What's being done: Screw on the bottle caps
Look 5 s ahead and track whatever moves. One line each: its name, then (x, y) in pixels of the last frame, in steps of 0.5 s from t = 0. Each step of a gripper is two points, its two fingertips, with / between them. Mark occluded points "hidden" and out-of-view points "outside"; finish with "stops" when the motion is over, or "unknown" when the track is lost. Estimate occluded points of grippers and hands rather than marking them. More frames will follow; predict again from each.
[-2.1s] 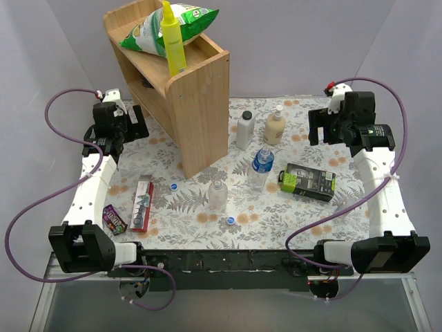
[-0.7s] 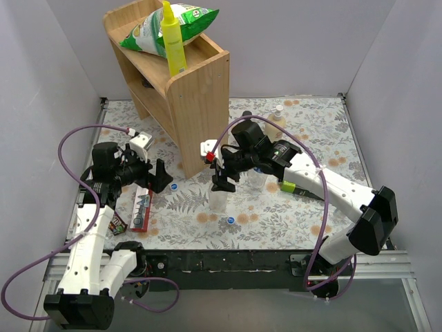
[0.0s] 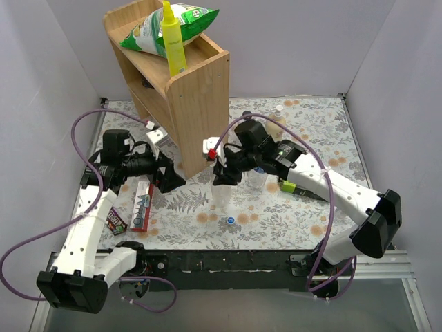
clear unlabelled bottle: (221, 191) (231, 158) (235, 146) (238, 141) (238, 140) (232, 149) (213, 176) (190, 188) (181, 182) (180, 182) (196, 193)
robot's left gripper: (173, 164)/(186, 181) (191, 154)/(200, 178) (222, 147)/(234, 173) (225, 135)/(244, 157) (228, 136)/(242, 153) (228, 145)/(233, 152) (205, 185)/(208, 194) (181, 195)/(185, 202) (175, 189)/(180, 196) (175, 189)/(180, 196) (188, 201)/(191, 209)
robot's right gripper: (213, 181)/(213, 173) (230, 143)/(233, 135) (235, 122)/(241, 118) (237, 117)/(244, 114) (236, 116)/(243, 113) (238, 126)/(254, 112) (250, 171)/(254, 151) (245, 225)/(234, 204) (235, 230)/(227, 218) (234, 228)/(229, 221) (229, 195)/(227, 188)

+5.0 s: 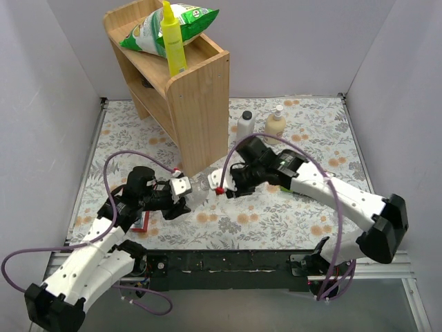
clear unlabelled bottle: (196, 193) (205, 207) (211, 209) (211, 206) (210, 205) (210, 202) (208, 196) (206, 184) (204, 181) (204, 181) (207, 187)
robot's left gripper: (188, 201)/(191, 209) (201, 209)/(201, 217) (210, 209)/(209, 217) (210, 207)/(210, 215) (210, 206)/(210, 215) (210, 204)/(210, 213) (207, 197)/(209, 205) (201, 188)/(205, 195) (198, 185)/(203, 190) (199, 185)/(204, 190) (205, 187)/(209, 193)
robot's right gripper: (229, 195)/(227, 188) (236, 192)/(234, 183) (232, 205)/(228, 197) (232, 205)/(227, 197) (231, 206)/(226, 198) (229, 206)/(224, 198) (224, 196)/(221, 187) (213, 176)/(214, 168) (208, 165)/(211, 160) (207, 164)/(209, 158) (213, 179)/(218, 159)

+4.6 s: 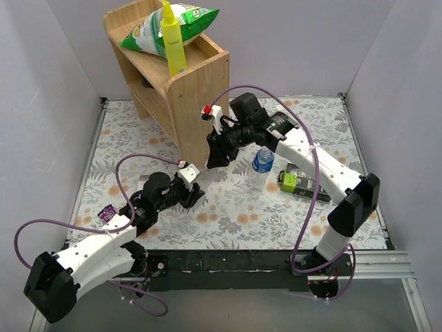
clear unlabelled bottle: (204, 181) (209, 189) (213, 196) (213, 196) (212, 196) (211, 195) (210, 187) (209, 180) (212, 185) (214, 192) (215, 196)
blue and white bottle cap: hidden hidden (229, 186) hidden hidden hidden hidden (223, 167) (227, 172) (230, 182) (231, 188)
robot's left gripper: (199, 186)/(204, 191) (205, 191)/(209, 198) (208, 198)/(209, 206) (209, 198)/(210, 206) (207, 197)/(208, 205) (207, 195)/(208, 204) (207, 193)/(209, 202) (203, 177)/(208, 183) (205, 179)/(210, 185) (205, 198)/(206, 206) (205, 197)/(205, 206)
robot's right gripper: (207, 167)/(210, 159) (223, 178)/(225, 156) (237, 195)/(228, 174) (233, 197)/(225, 184) (231, 194)/(225, 186) (231, 194)/(225, 185) (229, 193)/(223, 184) (212, 162)/(213, 155) (217, 149)/(221, 134) (235, 185)/(227, 167) (237, 197)/(227, 183)

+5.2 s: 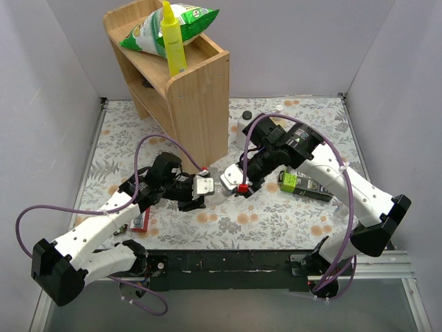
clear unlabelled bottle: (215, 196) (215, 193) (211, 182) (209, 180) (212, 179) (213, 182) (211, 180) (207, 180) (209, 195) (211, 202) (213, 199)
blue and white bottle cap: (231, 188) hidden (225, 167) (220, 163) (226, 165) (228, 172) (225, 169) (218, 163) (223, 185) (227, 196) (229, 192)
robot's left gripper: (206, 197)/(206, 206) (206, 197)/(207, 205) (207, 189)/(210, 196) (204, 186)/(207, 193) (208, 184)/(210, 192) (208, 186)/(209, 194) (206, 183)/(208, 191) (205, 182)/(209, 189) (201, 206)/(201, 214) (203, 205)/(202, 213) (205, 203)/(204, 211)
robot's right gripper: (234, 197)/(226, 186) (230, 192)/(225, 183) (220, 174)/(220, 165) (216, 167)/(217, 160) (223, 172)/(220, 162) (227, 179)/(224, 169) (225, 176)/(222, 166) (215, 155)/(217, 146) (238, 188)/(230, 170) (237, 201)/(225, 185) (235, 201)/(224, 188)

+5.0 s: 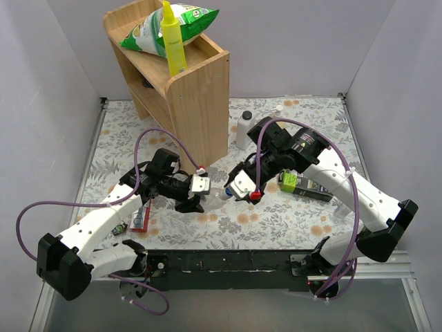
clear unlabelled bottle: (213, 199) (214, 199) (214, 198) (215, 197) (215, 196) (215, 191) (212, 188) (210, 185) (210, 181) (212, 179) (215, 169)
blue and white bottle cap: (229, 192) (229, 191) hidden hidden hidden hidden hidden hidden hidden hidden (222, 147)
robot's left gripper: (205, 203)/(204, 211) (207, 202)/(206, 210) (206, 202)/(206, 210) (208, 201)/(207, 208) (208, 201)/(208, 209) (207, 195)/(208, 202) (205, 193)/(207, 200) (209, 189)/(211, 196) (208, 186)/(211, 192) (206, 185)/(210, 192) (195, 184)/(205, 204)
robot's right gripper: (235, 201)/(224, 188) (230, 196)/(225, 189) (231, 196)/(224, 188) (228, 195)/(223, 189) (228, 195)/(225, 186) (225, 189)/(223, 180) (216, 179)/(216, 170) (205, 173)/(209, 158) (214, 159)/(219, 147) (213, 158)/(215, 153) (215, 154)/(214, 146)

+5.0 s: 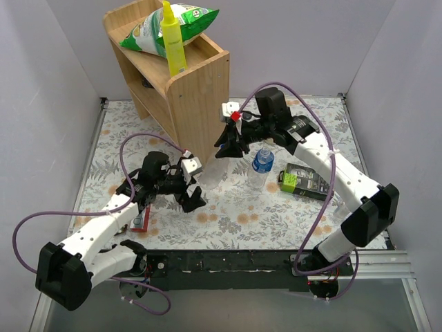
clear unlabelled bottle: (215, 169) (223, 165) stops
clear bottle with blue label: (260, 169) (260, 169) (260, 169) (260, 169) (260, 169) (260, 169) (260, 169) (260, 169) (260, 169) (258, 172) (227, 164)
robot's left gripper: (196, 182)/(206, 203) (184, 197)/(191, 219) (183, 199)/(190, 222) (181, 202)/(189, 224) (181, 202)/(189, 224) (181, 203)/(189, 225) (181, 203)/(189, 225) (180, 202)/(189, 224) (180, 203)/(189, 225) (186, 191)/(194, 214) (201, 154)/(208, 180)
robot's right gripper: (215, 154)/(214, 147) (218, 157)/(215, 150) (217, 157)/(215, 150) (215, 156)/(213, 149) (215, 156)/(212, 148) (215, 157)/(212, 146) (216, 162)/(212, 148) (230, 122)/(234, 103) (263, 153)/(273, 138) (259, 154)/(261, 150) (232, 156)/(231, 146)

